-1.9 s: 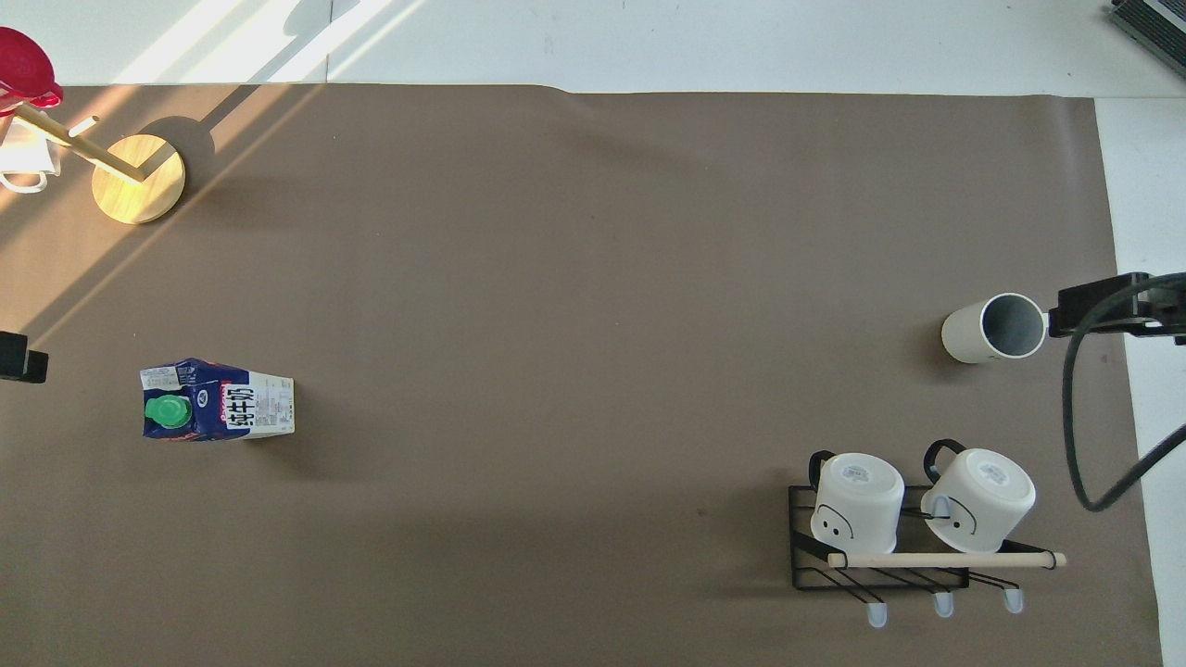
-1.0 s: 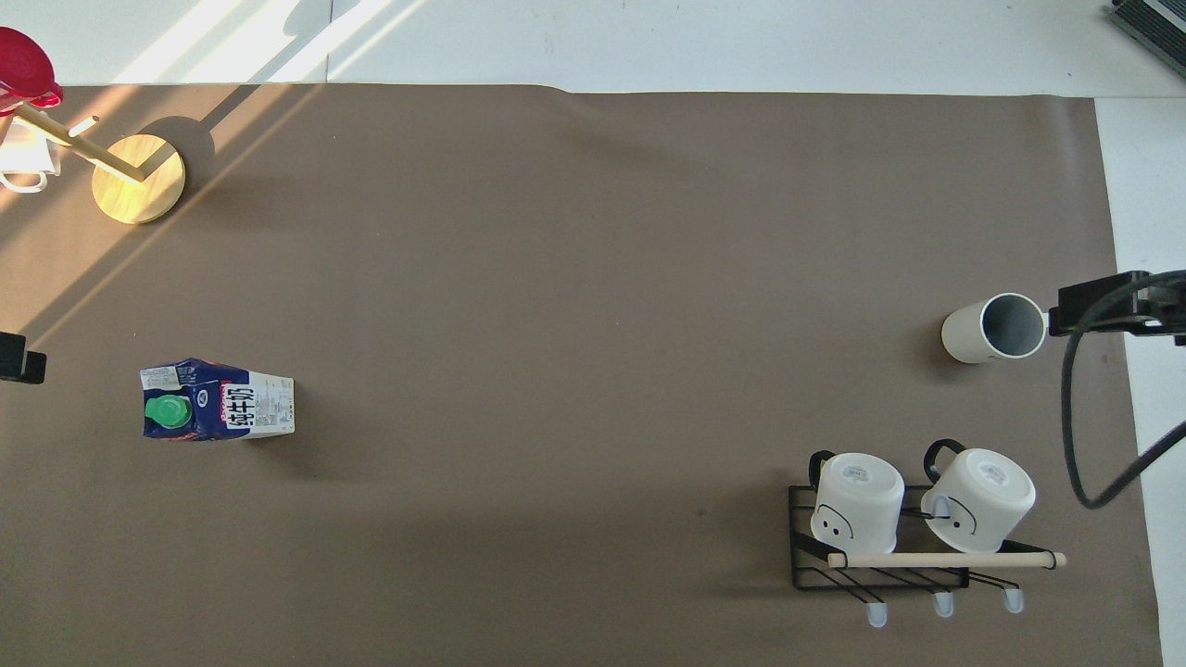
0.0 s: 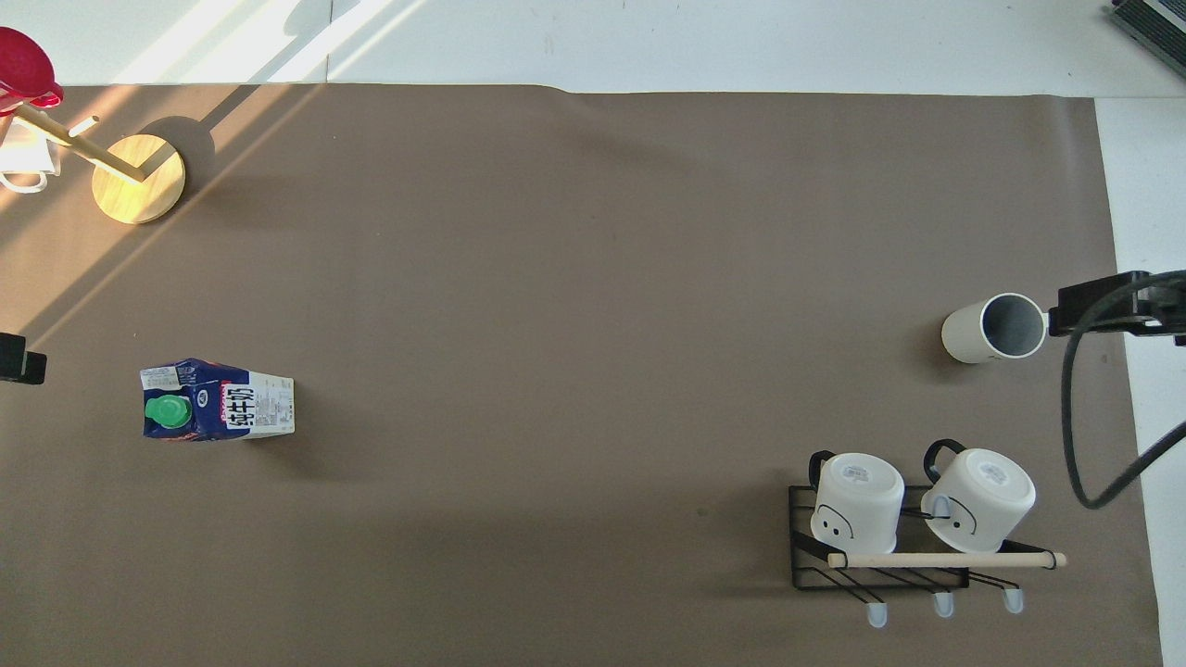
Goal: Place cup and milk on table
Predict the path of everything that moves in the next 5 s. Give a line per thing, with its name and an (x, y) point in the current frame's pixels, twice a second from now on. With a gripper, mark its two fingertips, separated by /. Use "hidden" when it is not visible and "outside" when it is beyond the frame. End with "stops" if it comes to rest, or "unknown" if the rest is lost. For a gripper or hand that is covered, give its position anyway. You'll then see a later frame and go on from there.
right gripper: (1051, 308)/(1051, 333) (1051, 308)/(1051, 333) (1051, 308)/(1051, 333) (1051, 308)/(1051, 333) (1051, 308)/(1051, 333) (1051, 308)/(1051, 333) (1061, 287)/(1061, 313) (1034, 273)/(1034, 296) (993, 276)/(995, 296) (962, 282)/(964, 301) (940, 299)/(941, 318)

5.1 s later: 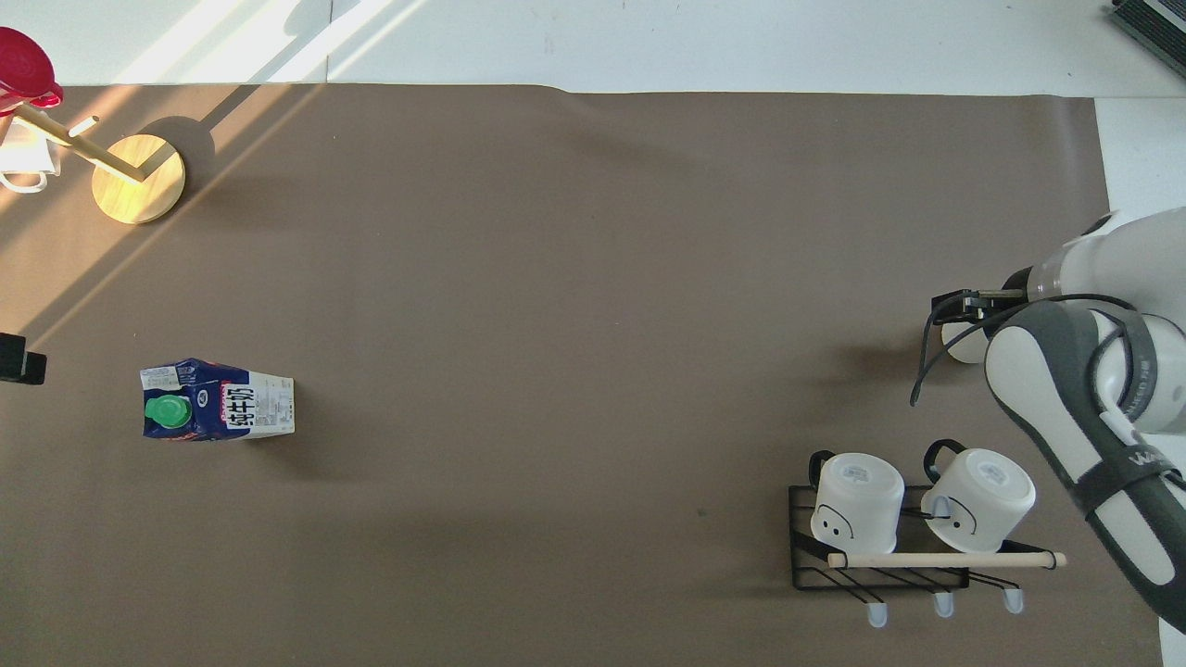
white cup with grey interior: (995, 328) (995, 328) (981, 318) (923, 307) (801, 318) (726, 335) hidden hidden hidden hidden (602, 385)
left gripper: (44, 356)/(43, 382) (45, 356)/(43, 382) (46, 358)/(43, 384) (48, 358)/(44, 384) (71, 363)/(68, 389) (139, 369)/(137, 392) (196, 368)/(194, 390) (212, 376)/(210, 398) stops
right gripper: (934, 306)/(936, 324) (947, 317)/(949, 335) (941, 304)/(943, 322) (884, 287)/(885, 305) (757, 291)/(756, 309) (646, 322)/(642, 339) (559, 354)/(556, 371) (539, 370)/(535, 386) (561, 369)/(557, 385) (568, 334)/(563, 351) (593, 276)/(586, 293)

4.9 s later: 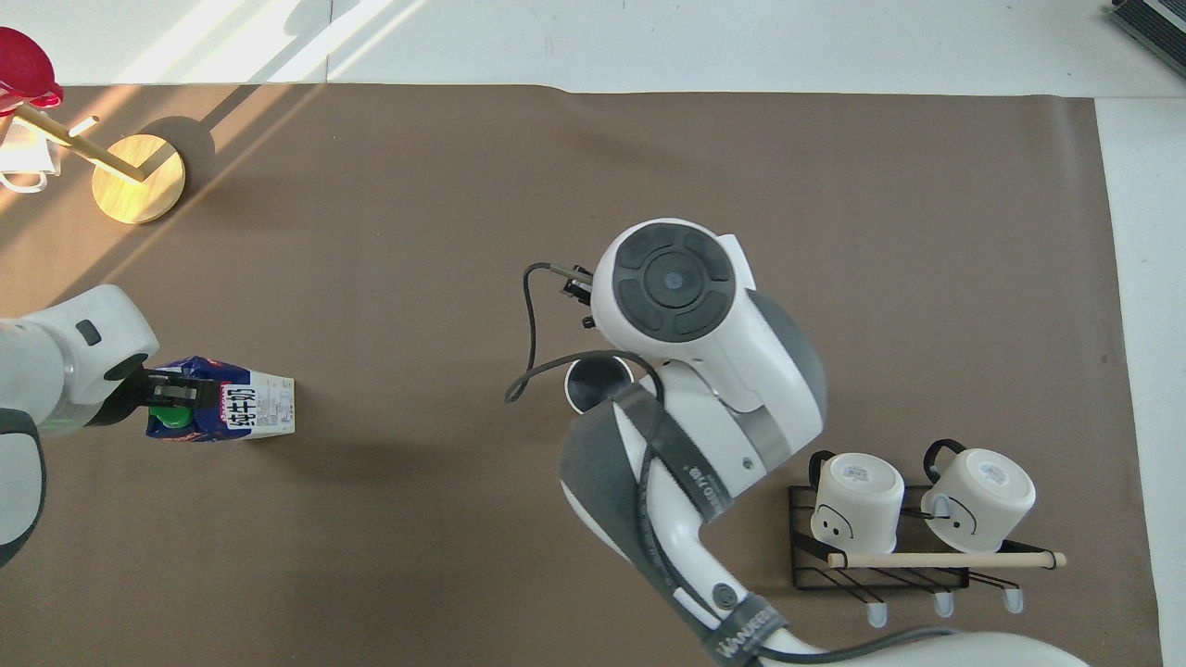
blue milk carton with green cap: (219, 400) (205, 391) (301, 380) (394, 376) (455, 380) (480, 385) stops
left gripper: (219, 384)/(217, 406) (209, 374)/(207, 398) (310, 356)/(308, 380) (410, 348)/(409, 370) (480, 350)/(481, 371) (508, 358)/(510, 378) (514, 358)/(516, 380) (517, 361)/(519, 386) (428, 358)/(428, 389) (270, 341)/(269, 380) (174, 342)/(172, 373)
right gripper: (573, 282)/(565, 298) (739, 234)/(730, 256) (972, 255)/(970, 279) (1018, 290)/(1018, 316) (1024, 305)/(1024, 331) stops

